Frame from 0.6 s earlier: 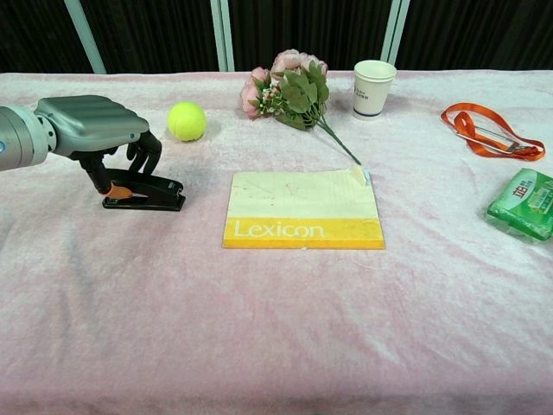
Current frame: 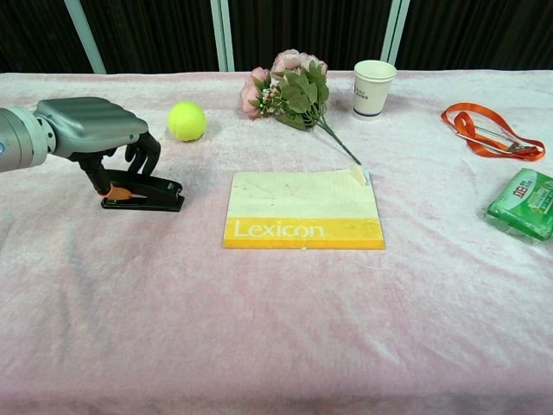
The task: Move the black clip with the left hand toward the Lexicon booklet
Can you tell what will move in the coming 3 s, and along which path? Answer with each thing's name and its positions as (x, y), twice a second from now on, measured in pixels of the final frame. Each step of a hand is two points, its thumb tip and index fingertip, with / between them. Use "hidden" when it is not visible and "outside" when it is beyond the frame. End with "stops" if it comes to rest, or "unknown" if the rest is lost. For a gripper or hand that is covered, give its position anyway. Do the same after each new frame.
black stapler: (143, 190) (143, 190) (145, 186) (205, 150) (274, 166) (296, 186) (294, 195)
robot hand: (128, 195)/(144, 178) (128, 194)/(144, 177) (131, 189)/(146, 173) (190, 152)/(204, 133) (263, 168)/(275, 150) (286, 183)/(302, 161) (284, 181)/(314, 136)

